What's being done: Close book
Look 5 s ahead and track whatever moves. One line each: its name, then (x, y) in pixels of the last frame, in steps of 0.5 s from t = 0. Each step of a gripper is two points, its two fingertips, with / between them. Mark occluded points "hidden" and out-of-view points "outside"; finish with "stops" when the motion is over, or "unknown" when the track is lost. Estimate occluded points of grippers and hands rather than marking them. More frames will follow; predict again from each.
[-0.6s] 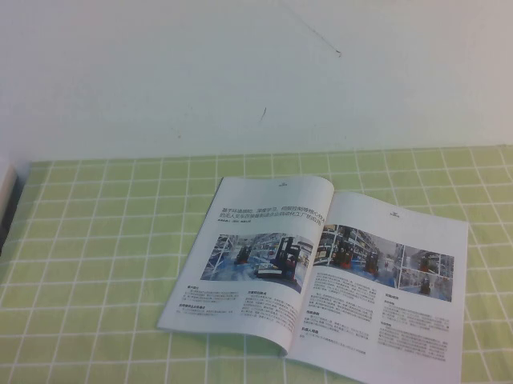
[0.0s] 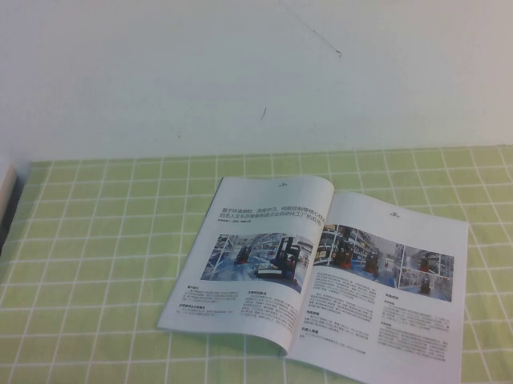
left gripper: outside outside outside outside outside outside outside (144, 282)/(147, 259) (247, 230)/(249, 205) (219, 226)/(210, 207) (213, 232)/(209, 227)
right gripper: outside outside outside outside outside outside outside (494, 319)/(469, 293) (450, 354)/(437, 340) (446, 349)/(431, 336) (445, 348)/(429, 335)

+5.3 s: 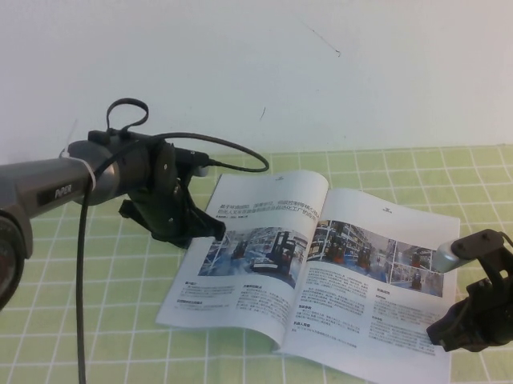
magazine with portrait cover: (314, 270) (362, 282) (372, 284) stops
left gripper: (222, 234)/(219, 229) (362, 230)/(362, 224) (258, 221)/(250, 193) (94, 210)/(74, 156) (15, 287)/(12, 264) (4, 308)/(4, 294) outside outside outside outside outside

